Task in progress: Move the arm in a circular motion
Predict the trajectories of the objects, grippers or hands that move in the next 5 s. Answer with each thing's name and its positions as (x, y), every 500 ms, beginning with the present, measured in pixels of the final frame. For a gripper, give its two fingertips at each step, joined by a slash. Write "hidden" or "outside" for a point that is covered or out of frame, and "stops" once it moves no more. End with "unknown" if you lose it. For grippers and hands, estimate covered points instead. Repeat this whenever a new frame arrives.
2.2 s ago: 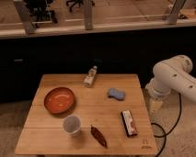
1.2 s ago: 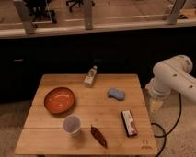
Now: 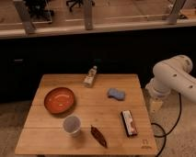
robot's right gripper: (150, 113)/(145, 91) (150, 113)/(145, 91) (144, 110)/(138, 89) (140, 109)/(133, 88) (132, 107)/(125, 86) (126, 107)/(119, 87) (122, 109)/(114, 89) (119, 109)/(110, 89) (115, 106)/(106, 88) (113, 103)/(103, 86) (110, 102)/(99, 85)

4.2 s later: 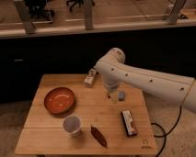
robot's right gripper: (114, 105)/(104, 87) (112, 102)/(102, 85) (109, 102)/(98, 85) (107, 102)/(96, 86) (108, 103)/(96, 87) (106, 104)/(93, 89) (103, 104)/(90, 89) (102, 104)/(88, 89) (103, 103)/(89, 89) stops

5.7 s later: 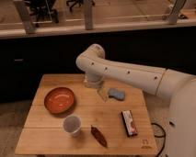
robot's right gripper: (105, 103)/(89, 90) (107, 102)/(91, 91) (110, 103)/(93, 92) (112, 105)/(94, 94) (116, 105)/(98, 94) (124, 105)/(105, 93) (125, 106)/(106, 95) (126, 106)/(106, 96) stops

